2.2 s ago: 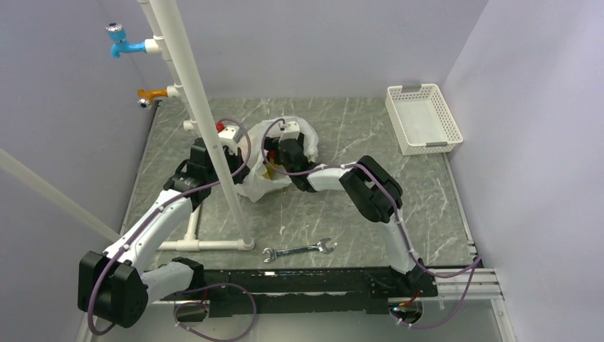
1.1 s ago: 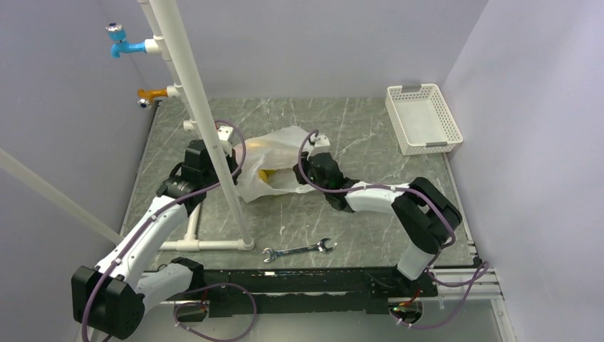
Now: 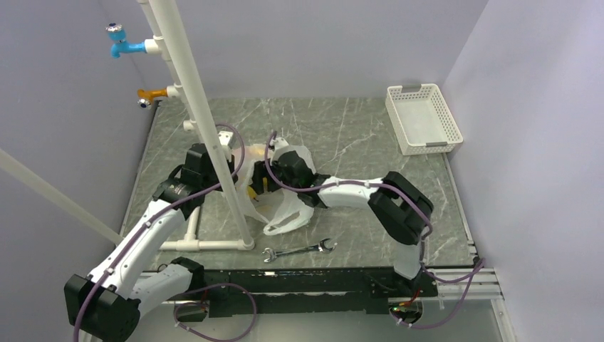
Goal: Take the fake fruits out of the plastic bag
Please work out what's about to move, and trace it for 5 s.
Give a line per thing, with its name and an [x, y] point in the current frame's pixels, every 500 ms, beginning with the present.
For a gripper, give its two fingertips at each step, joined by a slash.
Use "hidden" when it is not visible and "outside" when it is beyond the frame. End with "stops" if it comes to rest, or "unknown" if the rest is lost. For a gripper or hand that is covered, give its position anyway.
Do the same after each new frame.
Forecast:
white plastic bag: [273, 185] [273, 181] [273, 180] [273, 180] [275, 180] [275, 180] [278, 180] [280, 179] stops
yellow-orange fake pear: [252, 192] [254, 191] hidden hidden hidden [273, 181] [313, 142] [348, 128] [377, 127] [406, 126] [408, 123]
robot's left gripper: [238, 177]/[238, 177] [239, 178]/[239, 178] [232, 174]/[232, 174] [234, 175]/[234, 175] [245, 173]/[245, 173] [246, 175]/[246, 175] [247, 174]/[247, 174] [247, 174]/[247, 174] stops
robot's right gripper: [248, 183]/[264, 176] [239, 192]/[258, 181] [232, 186]/[252, 173] [236, 186]/[251, 176] [257, 184]/[273, 175] [265, 189]/[278, 179] [298, 147]/[313, 142] [380, 106]/[399, 111] [415, 112]/[432, 120] [411, 113]/[434, 121] [369, 112]/[393, 119]

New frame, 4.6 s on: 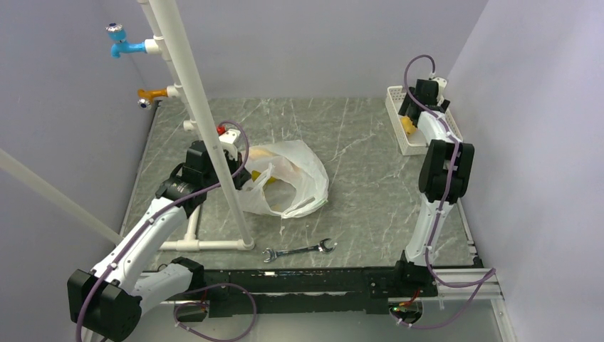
white plastic bag: [283, 179] [283, 179] [282, 178] [283, 178] [282, 175] [275, 168] [270, 166] [269, 167] [271, 170] [275, 174] [276, 176]
yellow fake starfruit: [262, 177] [262, 177] [263, 177] [264, 177] [270, 177] [277, 176] hidden hidden [266, 170] [271, 175] [268, 176]
robot's left gripper: [251, 176]/[251, 176] [251, 175]/[251, 175] [249, 175]/[249, 175] [254, 174]/[254, 174] [260, 176]/[260, 176] [253, 171]/[253, 171] [238, 167]/[238, 167] [237, 166]/[237, 166] [237, 166]/[237, 166] [238, 169]/[238, 169] [246, 173]/[246, 173]
robot's right gripper: [409, 113]/[432, 122] [345, 117]/[368, 121] [294, 170]/[311, 166] [275, 187]/[281, 184] [258, 183]/[278, 174] [247, 166]/[268, 155] [245, 164]/[264, 156] [255, 162]/[260, 160] [268, 171]/[270, 170] [286, 170]/[288, 170] [285, 167]/[286, 166]

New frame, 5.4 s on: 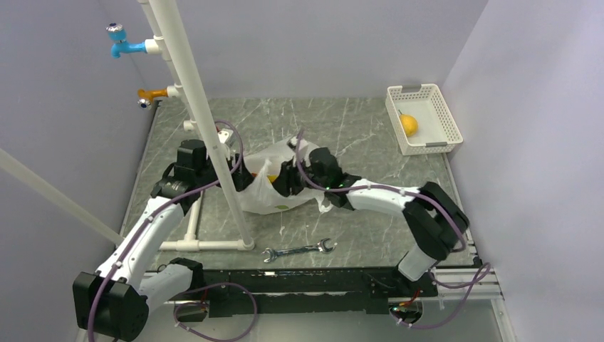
white plastic bag: [277, 179] [287, 177] [285, 179] [283, 180] [281, 177] [271, 172] [261, 172] [262, 174] [278, 175] [286, 178] [290, 177]
yellow fake starfruit: [266, 179] hidden hidden [266, 187] [265, 185] hidden hidden hidden [292, 182] [296, 185] [302, 173]
robot's left gripper: [241, 174]/[255, 178] [227, 176]/[250, 181] [248, 184]/[267, 190] [245, 187]/[245, 187] [247, 199]/[247, 199] [260, 179]/[260, 179] [246, 178]/[246, 178] [237, 184]/[237, 184] [253, 194]/[253, 194] [257, 195]/[257, 195] [257, 178]/[257, 178]
robot's right gripper: [268, 187]/[274, 183] [240, 209]/[247, 205] [252, 195]/[260, 192] [261, 202]/[271, 198] [250, 199]/[269, 192] [241, 178]/[261, 170] [237, 184]/[256, 175] [259, 183]/[277, 175] [277, 176]/[293, 169] [278, 177]/[292, 171] [280, 167]/[294, 162]

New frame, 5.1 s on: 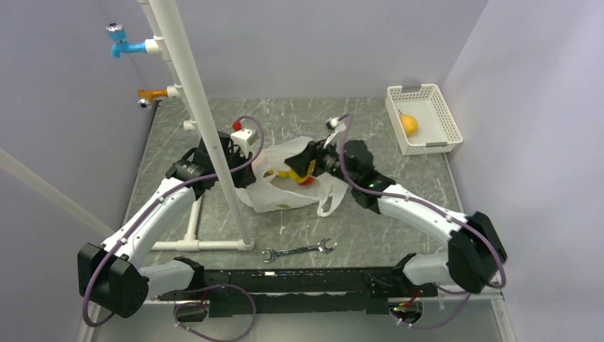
white plastic bag: [291, 177] [293, 177] [293, 177] [293, 177] [293, 177] [293, 177] [292, 177] [284, 173] [276, 165] stops
yellow fake starfruit: [303, 172] [354, 132] hidden hidden hidden [427, 138] stops
robot's left gripper: [256, 180]/[256, 180] [254, 186]/[254, 186] [254, 184]/[254, 184] [255, 184]/[255, 184] [255, 184]/[255, 184] [254, 183]/[254, 183] [256, 183]/[256, 183] [260, 179]/[260, 179] [254, 159]/[254, 159] [242, 158]/[242, 158] [240, 166]/[240, 166]
robot's right gripper: [287, 159]/[301, 154] [348, 115]/[368, 117] [409, 113]/[427, 121] [416, 115]/[438, 124] [407, 116]/[431, 126] [329, 128]/[349, 127] [289, 169]/[294, 167] [276, 172]/[291, 167] [274, 153]/[298, 146] [270, 148]/[291, 138] [274, 162]/[294, 152]

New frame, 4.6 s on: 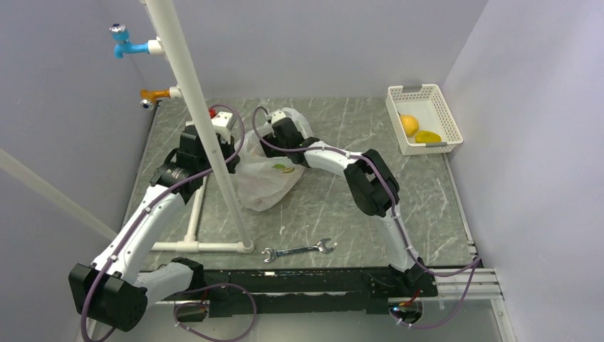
white plastic bag: [271, 162] [273, 165] [278, 170] [283, 169] [280, 173] [281, 176] [284, 177] stops
green fake avocado: hidden hidden hidden hidden hidden [282, 151] [296, 129] [323, 79] hidden hidden [436, 123]
robot's left gripper: [240, 159]/[240, 159] [241, 166]/[241, 166] [246, 173]/[246, 173] [252, 176]/[252, 176] [250, 164]/[250, 164] [252, 170]/[252, 170] stops
robot's right gripper: [272, 155]/[293, 145] [276, 162]/[290, 154] [280, 164]/[294, 157] [285, 156]/[300, 150] [275, 193]/[288, 186] [276, 154]/[286, 151] [281, 144]/[287, 141] [336, 78]/[354, 80] [387, 111]/[404, 115] [420, 110]/[439, 118] [396, 114]/[419, 121]

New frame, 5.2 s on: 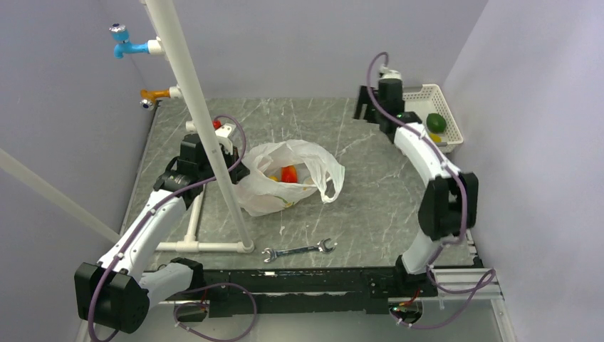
white plastic bag: [287, 177] [286, 176] [282, 176] [285, 177] [285, 178] [285, 178] [283, 179] [280, 179] [268, 174] [281, 171] [282, 178]
robot's left gripper: [250, 171]/[250, 171] [249, 167]/[249, 167] [253, 168]/[253, 168] [256, 174]/[256, 174] [254, 173]/[254, 173] [253, 174]/[253, 174] [254, 174]/[254, 174] [253, 175]/[253, 175] [244, 175]/[244, 175] [264, 170]/[264, 170] [262, 177]/[262, 177]
robot's right gripper: [359, 111]/[380, 114] [291, 155]/[294, 154] [278, 178]/[292, 171] [293, 192]/[314, 179] [296, 193]/[301, 189] [288, 185]/[290, 184] [285, 170]/[286, 170] [276, 182]/[285, 175] [249, 192]/[266, 175] [262, 171]/[284, 162] [259, 190]/[277, 176]

